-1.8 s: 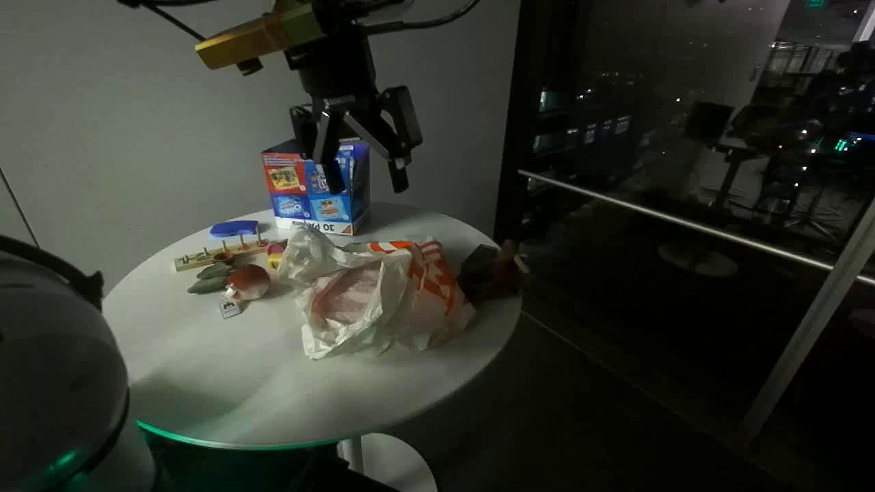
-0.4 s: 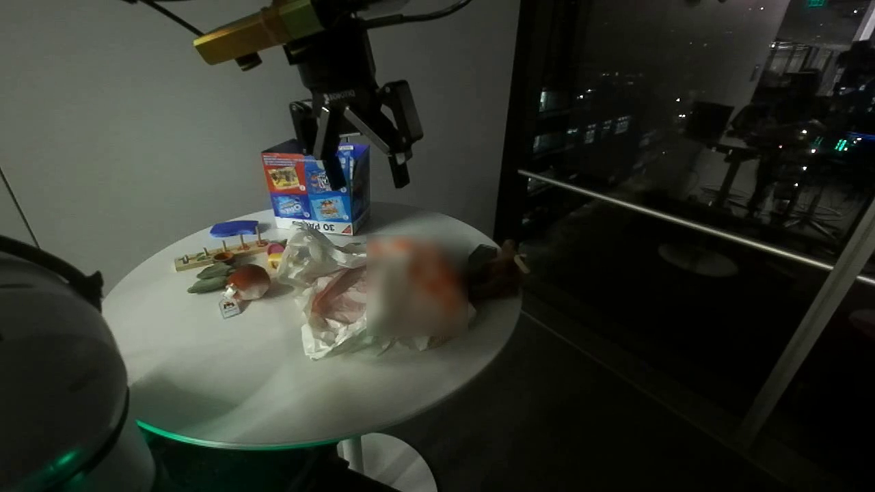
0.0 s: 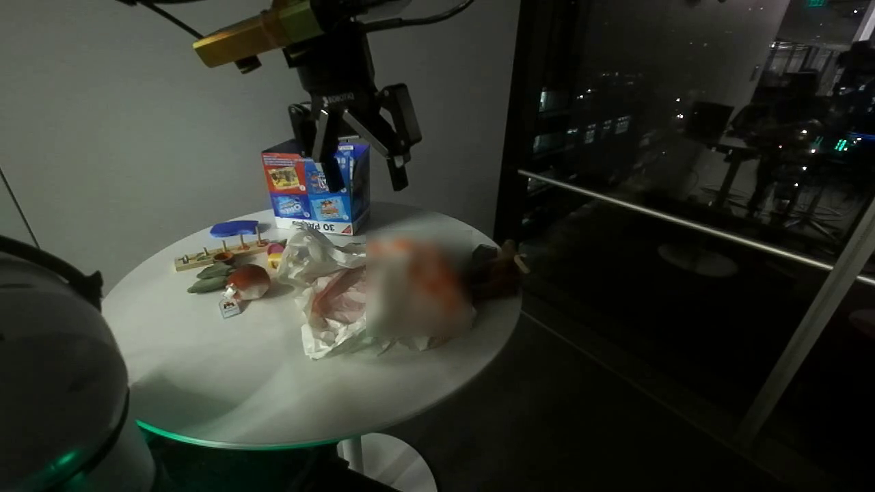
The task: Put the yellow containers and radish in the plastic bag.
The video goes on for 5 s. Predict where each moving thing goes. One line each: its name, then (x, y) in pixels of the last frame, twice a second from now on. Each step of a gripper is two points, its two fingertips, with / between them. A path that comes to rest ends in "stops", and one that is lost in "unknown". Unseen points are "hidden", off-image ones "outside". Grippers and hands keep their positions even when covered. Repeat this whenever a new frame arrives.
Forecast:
gripper: (402, 187)/(343, 191) (298, 224)/(244, 221) (205, 232)/(150, 242) (182, 229)/(133, 246) (194, 223)/(150, 241) (196, 223)/(153, 243) (232, 207)/(196, 228) (269, 218)/(236, 233) (273, 220)/(240, 233) (280, 230)/(249, 243) (280, 234)/(249, 246)

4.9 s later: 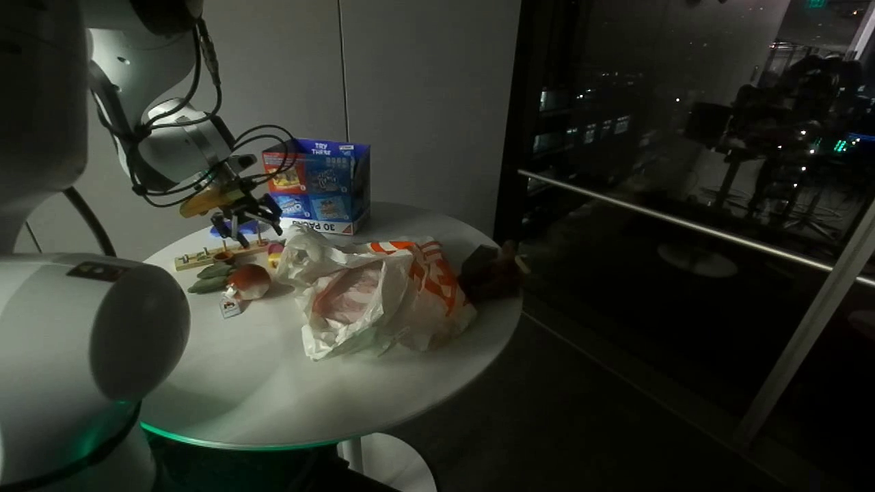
yellow container with pink lid: (278, 251) (278, 251) (278, 251) (278, 251) (278, 251) (278, 251) (280, 247) (285, 231) (307, 192) (323, 210) (325, 264)
gripper: (280, 234)/(249, 246) (278, 237)/(247, 247) (278, 238)/(249, 248) (274, 242)/(255, 248) (275, 240)/(249, 248) (294, 235)/(266, 245) (301, 255)/(283, 258) (302, 239)/(289, 240) (320, 184)/(308, 187) (341, 213)/(335, 216) (323, 276)/(324, 278)

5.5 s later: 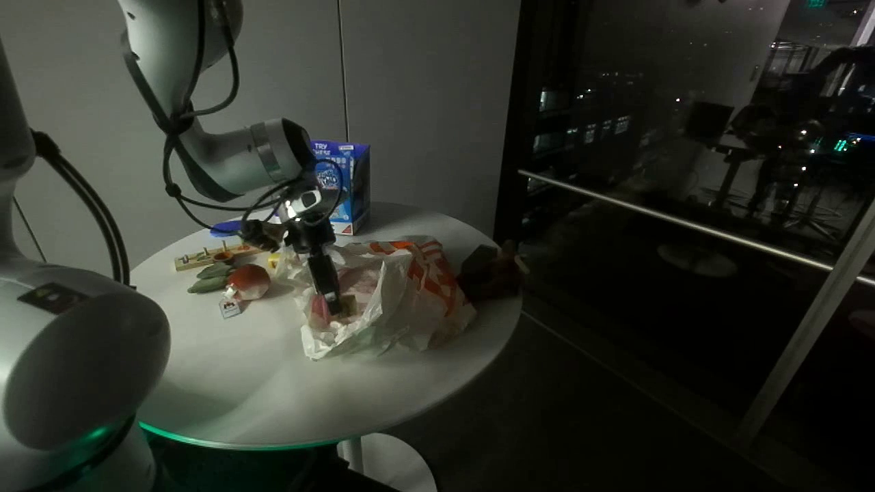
yellow container with pink lid: (330, 306) (336, 322) stops
gripper: (339, 312)/(341, 311) (337, 272)/(342, 271) (302, 200)/(299, 196) (274, 213)/(258, 204) (236, 226)/(223, 216) (243, 225)/(234, 216) (246, 235)/(250, 221) (250, 260)/(260, 244) (269, 264)/(279, 245) (273, 273)/(280, 261) (274, 266)/(278, 257)

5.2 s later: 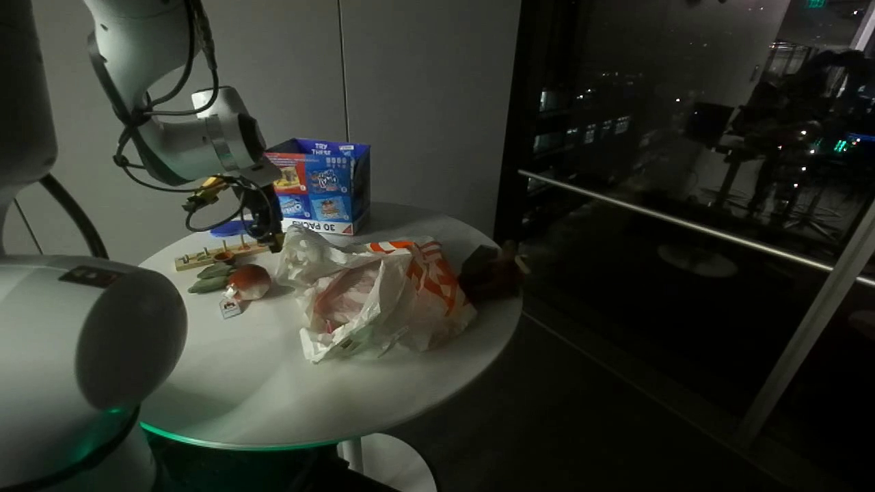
yellow container with orange lid: (279, 242) (322, 215) (350, 215) (328, 276) (351, 298) (351, 309) stops
gripper: (277, 251)/(281, 242) (315, 213)/(319, 203) (343, 228)/(352, 217) (312, 289)/(322, 280) (338, 309)/(348, 297) (322, 286)/(341, 263) (272, 245)/(287, 223) (248, 255)/(248, 233) (224, 267)/(206, 250) (234, 289)/(199, 280) (251, 292)/(208, 295)

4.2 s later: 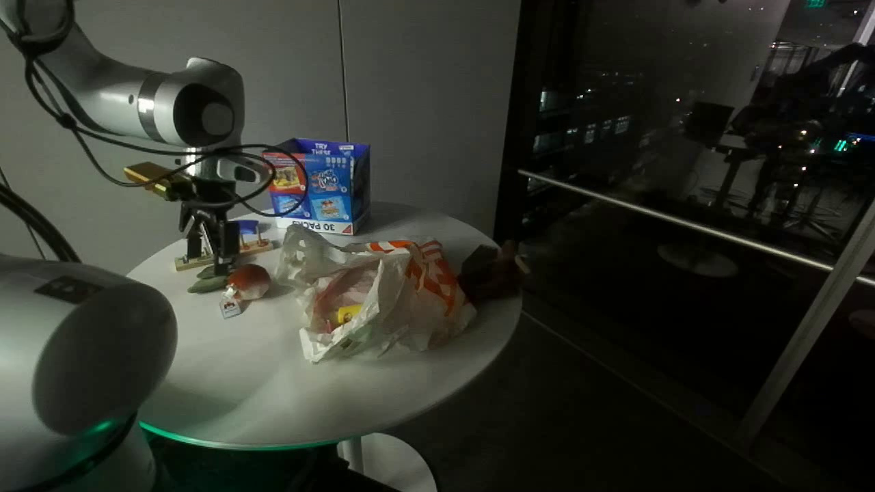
plush radish with green leaves: (237, 282) (237, 282) (237, 281) (238, 281) (242, 281) (254, 270) (273, 259) (304, 282) (326, 293) (343, 290) (341, 291)
gripper: (222, 274)/(197, 259) (243, 295)/(203, 290) (255, 286)/(211, 294) (270, 282)/(234, 295) (269, 288)/(257, 293) (265, 284)/(256, 285) (283, 263)/(275, 263) (304, 297)/(299, 297) (326, 309)/(323, 309) (356, 299)/(354, 298) (339, 300)/(333, 296)

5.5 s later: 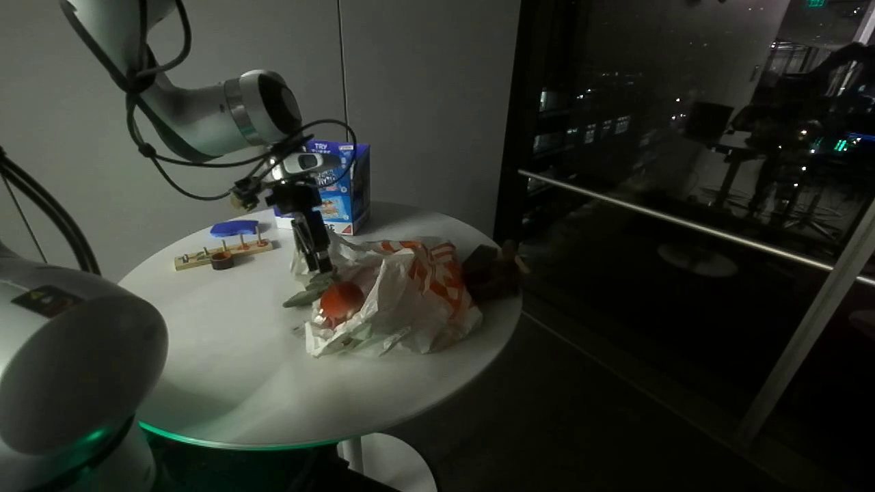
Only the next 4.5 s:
gripper: (329, 271)/(318, 270) (297, 269)/(286, 267) (298, 271)/(288, 268) (333, 295)/(331, 286) (344, 332)/(357, 318) (350, 356)/(359, 343) (373, 354)/(374, 349) (379, 346)/(379, 345) (356, 335)/(356, 334) (333, 310)/(332, 308)

